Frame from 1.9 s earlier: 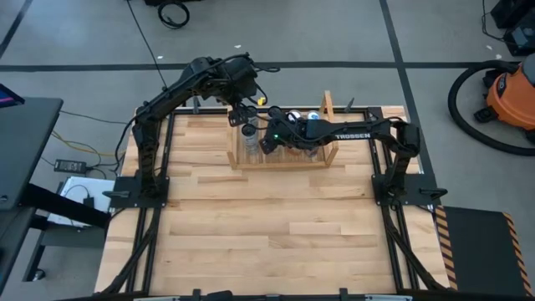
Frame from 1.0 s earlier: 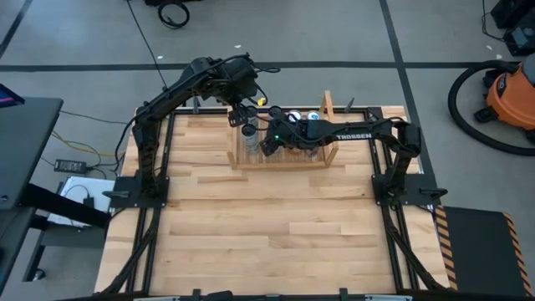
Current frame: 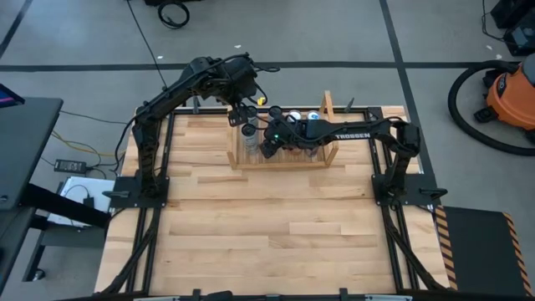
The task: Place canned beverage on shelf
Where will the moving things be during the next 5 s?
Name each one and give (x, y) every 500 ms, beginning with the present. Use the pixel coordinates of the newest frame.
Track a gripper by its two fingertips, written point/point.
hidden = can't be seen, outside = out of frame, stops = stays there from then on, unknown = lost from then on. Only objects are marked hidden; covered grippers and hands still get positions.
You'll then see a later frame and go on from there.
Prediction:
robot's right gripper: (266, 143)/(280, 135) (263, 142)/(277, 134) (267, 141)/(277, 135) (271, 140)/(281, 133) (270, 139)/(280, 132) (269, 141)/(280, 134) (267, 144)/(280, 135) (267, 140)/(281, 132) (268, 135)/(282, 127) (269, 135)/(281, 126) (281, 142)/(291, 128)

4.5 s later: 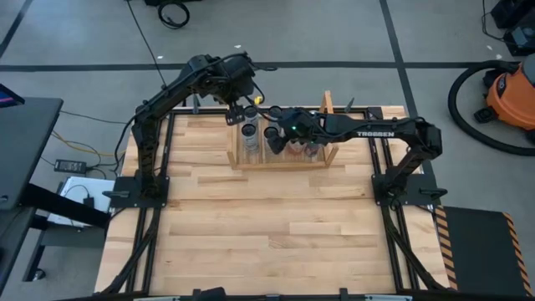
robot's left gripper: (233, 93)/(239, 110) (232, 94)/(239, 110) (219, 89)/(228, 106) (199, 87)/(211, 105) (201, 110)/(211, 131) (198, 146)/(208, 165) (212, 176)/(216, 195) (214, 191)/(214, 208) (213, 197)/(210, 214) (212, 205)/(206, 221) (212, 202)/(208, 219)
robot's right gripper: (269, 135)/(281, 126) (281, 142)/(291, 128) (305, 139)/(315, 122) (309, 157)/(315, 137) (311, 180)/(314, 160) (315, 194)/(315, 174) (316, 196)/(315, 176) (317, 201)/(314, 180) (320, 199)/(318, 180) (323, 201)/(320, 182) (324, 205)/(320, 186)

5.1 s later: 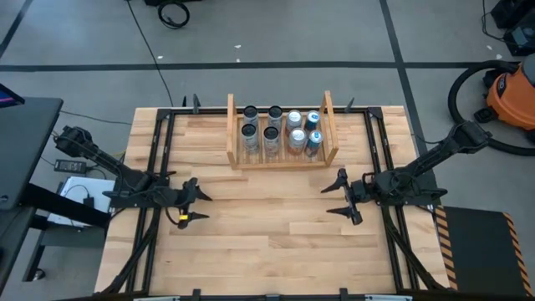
robot's left gripper: (212, 201)/(209, 217) (213, 199)/(209, 216) (213, 200)/(210, 216) (213, 198)/(209, 215) (212, 196)/(207, 213) (213, 178)/(211, 193) (209, 166)/(209, 181) stops
robot's right gripper: (325, 209)/(320, 191) (333, 225)/(323, 208) (333, 225)/(323, 208) (342, 218)/(331, 200) (351, 204)/(340, 185) (358, 182)/(350, 162) (366, 170)/(359, 150) stops

